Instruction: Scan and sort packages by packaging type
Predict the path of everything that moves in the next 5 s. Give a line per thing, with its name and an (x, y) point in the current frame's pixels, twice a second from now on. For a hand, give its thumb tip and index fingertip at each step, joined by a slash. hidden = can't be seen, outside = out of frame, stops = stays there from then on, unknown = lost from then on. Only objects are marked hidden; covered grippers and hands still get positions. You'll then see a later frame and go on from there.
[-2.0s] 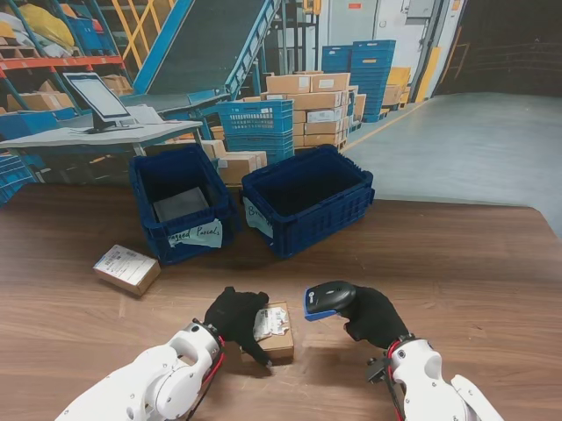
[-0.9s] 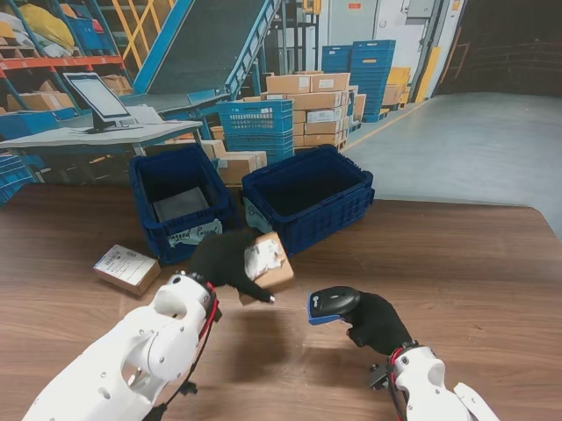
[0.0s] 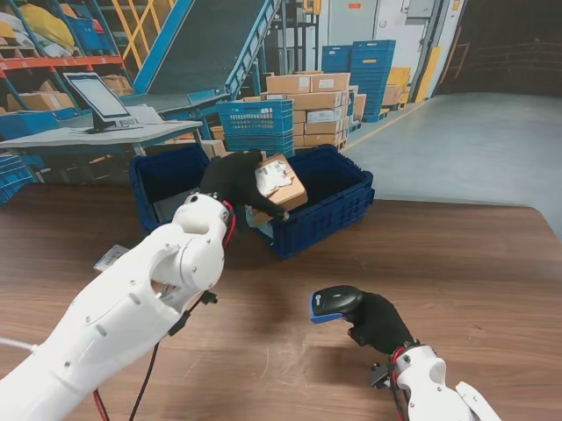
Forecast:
cardboard box with crumpled label: (276, 189) (290, 180) (292, 179) (294, 177) (295, 181) (296, 202) (297, 209) stops
black and blue barcode scanner: (341, 308) (347, 308) (348, 309) (350, 310) (351, 311) (351, 311) (348, 308) (346, 304) (341, 300) (334, 295) (325, 292)
left hand: (286, 217)/(261, 153) (303, 203)/(275, 146) (306, 198)/(277, 146) (309, 193)/(279, 146) (309, 196)/(282, 154) (306, 191)/(286, 157) (288, 188)/(267, 155) (265, 188)/(242, 154) (236, 200)/(213, 164) (194, 234)/(172, 193) (166, 265)/(151, 224)
right hand: (345, 318)/(346, 305) (351, 318)/(352, 305) (353, 319)/(354, 306) (355, 320)/(355, 308) (355, 321)/(356, 308) (355, 321)/(356, 309) (353, 318)/(354, 306) (350, 313)/(351, 302) (346, 309)/(347, 297) (338, 304)/(339, 292) (330, 301)/(331, 290)

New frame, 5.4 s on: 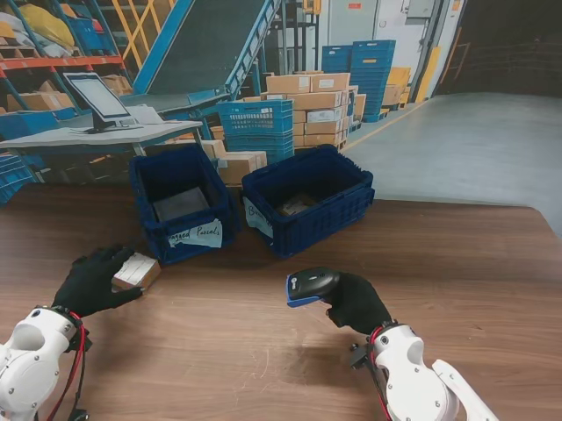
small cardboard box with white label: (127, 270) (127, 270) (132, 271) (149, 282) (150, 283) (150, 283) (153, 282) (155, 289) stops
left hand: (142, 290)/(133, 250) (145, 289)/(139, 252) (155, 300)/(155, 268) (168, 313)/(170, 279) (165, 302)/(166, 261) (167, 307)/(179, 270) (165, 314)/(185, 277) (169, 327)/(189, 291) (168, 320)/(164, 292) (171, 322)/(161, 302) (159, 324)/(153, 303)

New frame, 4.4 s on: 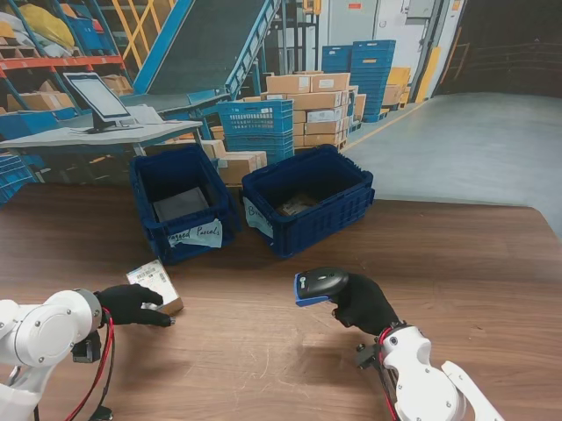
small cardboard box with white label: (155, 289) (155, 287) (139, 292) (133, 294) (133, 295) (133, 295) (134, 294) (134, 294) (134, 293) (136, 290) (138, 287)
left hand: (173, 322)/(162, 302) (162, 323)/(155, 303) (143, 328)/(138, 306) (141, 305)/(137, 277) (116, 320)/(133, 280) (117, 328)/(143, 285) (113, 325)/(145, 285) (113, 317)/(146, 281) (114, 315)/(150, 279) (117, 316)/(156, 278) (123, 315)/(162, 278)

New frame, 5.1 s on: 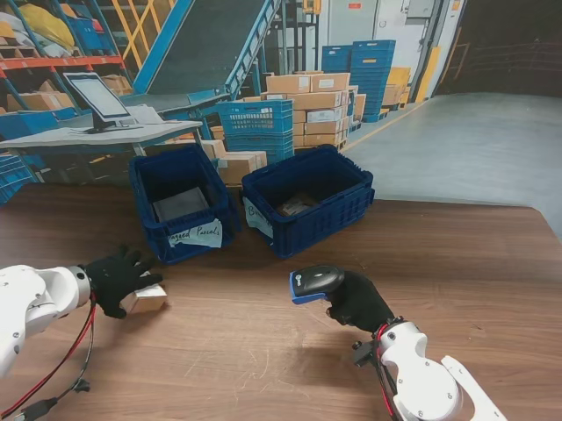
small cardboard box with white label: (138, 287) (143, 281) (152, 279) (182, 278) (236, 285) (259, 289) (260, 295) (258, 297) (261, 296) (265, 297) (268, 297)
black and blue barcode scanner: (321, 288) (321, 288) (322, 288) (326, 287) (330, 286) (333, 286) (334, 286) (336, 287) stops
left hand: (125, 315)/(162, 278) (136, 302)/(161, 271) (154, 299)/(171, 265) (185, 296)/(199, 259) (239, 302)/(253, 265) (263, 306)/(278, 271) (262, 312)/(279, 275) (263, 314)/(276, 277) (273, 316)/(280, 274) (276, 312)/(282, 267) (278, 308)/(284, 261)
right hand: (327, 296)/(328, 285) (327, 296)/(328, 285) (327, 296)/(328, 285) (331, 296)/(332, 284) (335, 296)/(336, 283) (338, 296)/(339, 283) (339, 296)/(340, 283) (341, 297)/(342, 284) stops

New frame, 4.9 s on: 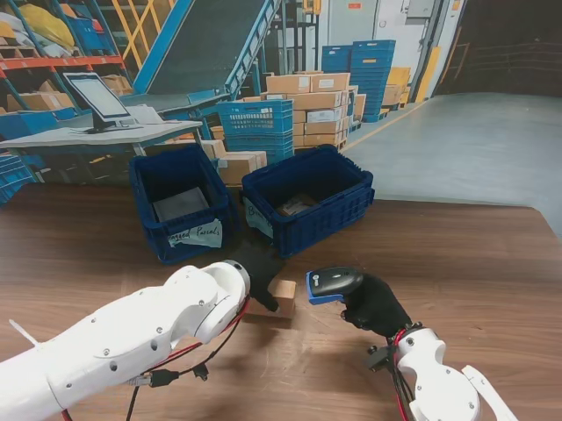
small cardboard box with white label: (268, 297) (267, 298) (267, 298) (267, 298) (265, 304) (259, 306) (258, 305) (256, 307) (256, 307) (257, 300) (257, 290)
left hand: (278, 309)/(284, 261) (280, 306)/(284, 258) (279, 318)/(286, 265) (272, 331)/(279, 281) (269, 339)/(276, 288) (265, 332)/(270, 287) (265, 323)/(269, 279) (263, 314)/(267, 268) (258, 316)/(266, 275) (258, 306)/(263, 273) (258, 299)/(263, 265)

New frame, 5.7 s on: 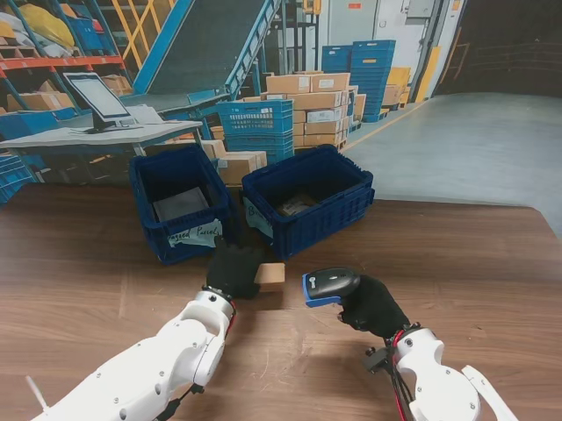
small cardboard box with white label: (256, 277) (256, 294) (256, 293) (257, 279) (258, 280) (261, 288) (262, 293) (263, 295) (263, 295) (268, 296) (276, 298)
left hand: (257, 289)/(263, 253) (256, 306)/(263, 268) (256, 305)/(263, 268) (258, 293)/(264, 254) (261, 297)/(267, 255) (264, 313)/(269, 264) (267, 323)/(270, 269) (267, 325)/(270, 270) (269, 325)/(270, 270) (278, 324)/(276, 274) (288, 321)/(285, 278)

